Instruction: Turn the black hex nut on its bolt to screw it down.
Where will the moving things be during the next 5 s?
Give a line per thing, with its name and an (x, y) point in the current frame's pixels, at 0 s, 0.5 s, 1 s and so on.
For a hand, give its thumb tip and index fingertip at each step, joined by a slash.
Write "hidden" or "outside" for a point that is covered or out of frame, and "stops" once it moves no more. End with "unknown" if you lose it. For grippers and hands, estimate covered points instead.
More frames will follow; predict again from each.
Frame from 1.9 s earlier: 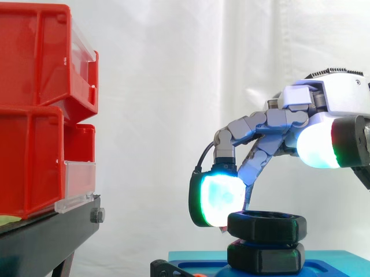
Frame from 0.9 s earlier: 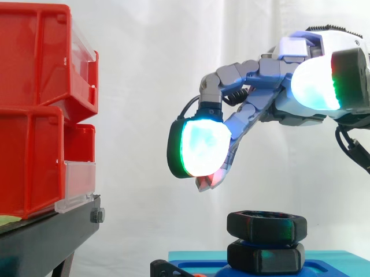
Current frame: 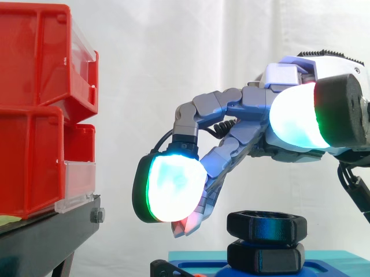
robot hand with glowing fingertips: (276, 115)/(178, 209) (293, 129)/(192, 222) (310, 142)/(206, 234) (308, 152)/(208, 233) (317, 167)/(214, 234) (321, 177)/(212, 235) (326, 181)/(219, 236) (322, 156)/(231, 213) (312, 114)/(202, 160) (299, 163)/(200, 216) (301, 181)/(203, 232)

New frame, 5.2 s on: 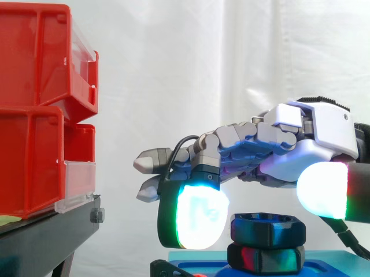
robot hand with glowing fingertips: (302, 188)/(203, 238) (305, 198)/(203, 245) (307, 207)/(202, 252) (308, 211)/(205, 254) (308, 211)/(212, 253) (315, 203)/(215, 249) (322, 196)/(219, 245) (327, 192)/(219, 244) (328, 193)/(215, 248) (329, 194)/(212, 252) (328, 195)/(210, 253)

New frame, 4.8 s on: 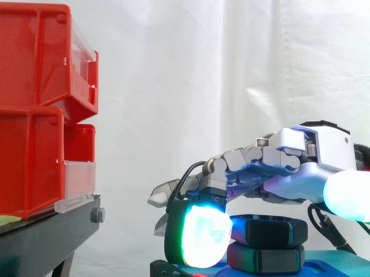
robot hand with glowing fingertips: (330, 195)/(209, 254) (326, 194)/(211, 252) (324, 193)/(213, 251) (325, 194)/(217, 251) (325, 187)/(222, 241) (322, 173)/(218, 226) (318, 166)/(203, 223) (315, 164)/(192, 222) (318, 181)/(199, 232) (321, 198)/(206, 241) (319, 228)/(211, 241)

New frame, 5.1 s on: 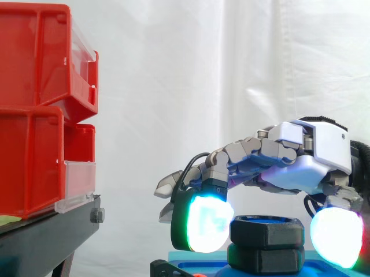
robot hand with glowing fingertips: (318, 235)/(212, 241) (312, 238)/(216, 240) (309, 239)/(218, 239) (308, 242)/(220, 241) (308, 243)/(220, 244) (308, 244)/(221, 245) (308, 244)/(221, 245) (315, 199)/(222, 246) (323, 155)/(223, 246) (322, 156)/(225, 245) (320, 144)/(224, 228)

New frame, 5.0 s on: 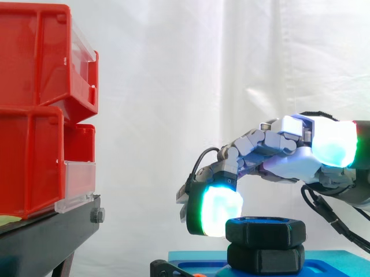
robot hand with glowing fingertips: (320, 144)/(224, 228) (315, 130)/(208, 218) (311, 156)/(196, 243) (312, 165)/(187, 252) (314, 169)/(186, 253) (316, 175)/(199, 258) (317, 175)/(207, 253) (314, 170)/(211, 243) (316, 175)/(218, 242) (316, 170)/(224, 233) (310, 192)/(215, 217)

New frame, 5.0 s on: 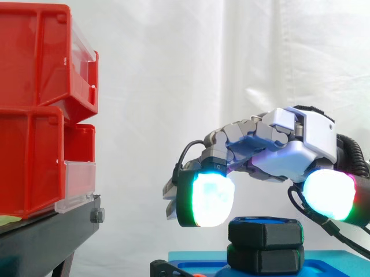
robot hand with glowing fingertips: (310, 192)/(215, 217) (301, 224)/(200, 219) (307, 217)/(204, 224) (312, 215)/(199, 224) (313, 227)/(197, 227) (311, 243)/(209, 239) (310, 248)/(211, 244) (310, 249)/(212, 245) (312, 240)/(202, 237) (326, 206)/(220, 202) (346, 158)/(260, 155)

